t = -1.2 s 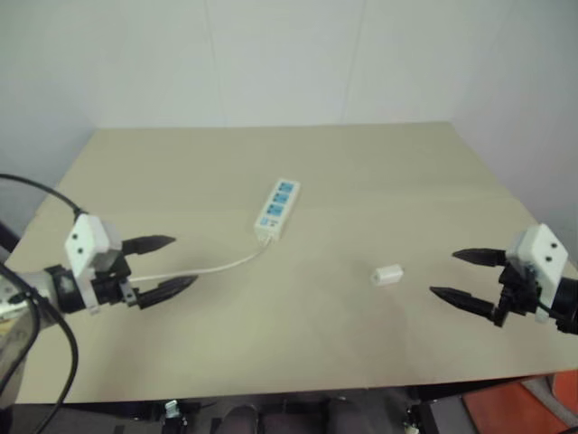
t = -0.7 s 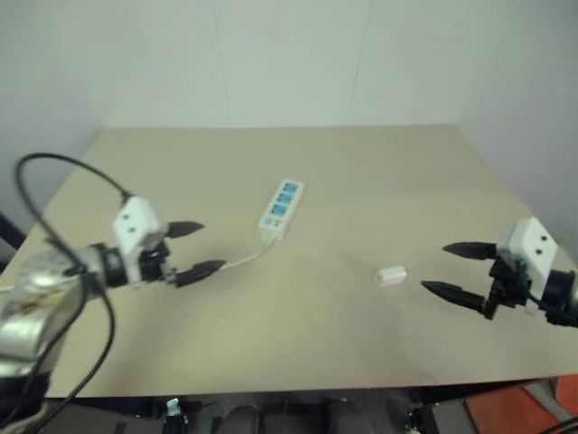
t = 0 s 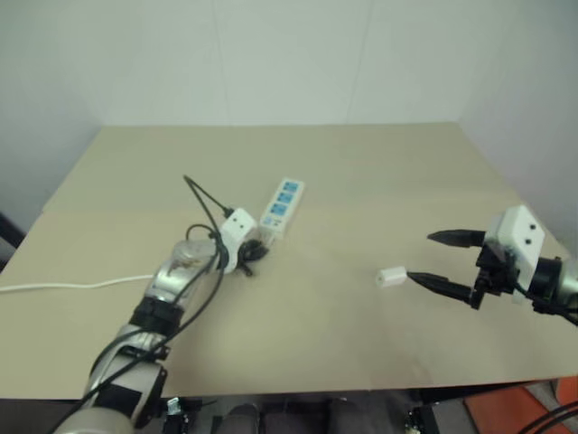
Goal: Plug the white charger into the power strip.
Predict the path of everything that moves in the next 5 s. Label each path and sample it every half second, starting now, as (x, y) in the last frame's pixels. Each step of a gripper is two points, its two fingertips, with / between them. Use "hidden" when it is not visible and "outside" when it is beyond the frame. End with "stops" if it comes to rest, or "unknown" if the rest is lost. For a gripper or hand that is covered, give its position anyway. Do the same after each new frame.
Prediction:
white power strip with blue sockets: (282, 209) (282, 235) (282, 241) (283, 241) (290, 262) (299, 289) (306, 305) stops
white charger: (392, 277) (392, 277) (392, 277) (392, 277) (392, 277) (392, 277) (392, 277) (392, 277) (391, 277) (367, 255) (325, 230)
left gripper: (263, 242)/(269, 250) (235, 264)/(243, 283) (256, 245)/(276, 270) (264, 241)/(285, 264) (267, 256)/(283, 284) (271, 274)/(281, 309) (276, 286)/(282, 324) (280, 290)/(286, 328) stops
right gripper: (426, 237)/(406, 273) (427, 238)/(406, 275) (426, 234)/(404, 271) (423, 231)/(401, 268) (417, 229)/(397, 268) (410, 228)/(394, 268) (395, 241)/(390, 280) (384, 257)/(386, 293) (382, 266)/(381, 296) (357, 249)/(356, 269) (313, 224)/(311, 239)

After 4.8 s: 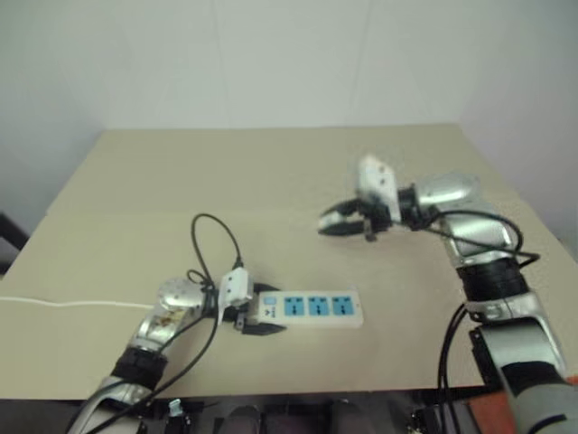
white power strip with blue sockets: (309, 308) (308, 308) (307, 308) (306, 308) (306, 308) (304, 310) (301, 310) (298, 309) (297, 309) (299, 308) (301, 307)
white charger: (332, 221) (314, 244) (296, 268) (284, 283) (281, 287) (292, 292) (288, 293) stops
left gripper: (281, 290)/(287, 328) (279, 290)/(286, 328) (278, 290)/(284, 328) (276, 290)/(284, 327) (275, 290)/(283, 327) (275, 292)/(282, 329) (272, 292)/(279, 329) (269, 293)/(276, 329) (263, 291)/(270, 328) (243, 281)/(249, 320) (223, 272)/(227, 312)
right gripper: (320, 215)/(318, 231) (302, 236)/(300, 251) (285, 257)/(282, 271) (273, 270)/(268, 284) (270, 274)/(266, 288) (280, 279)/(277, 296) (278, 281)/(274, 300) (277, 282)/(270, 304) (281, 279)/(277, 310) (329, 265)/(323, 298) (378, 250)/(369, 285)

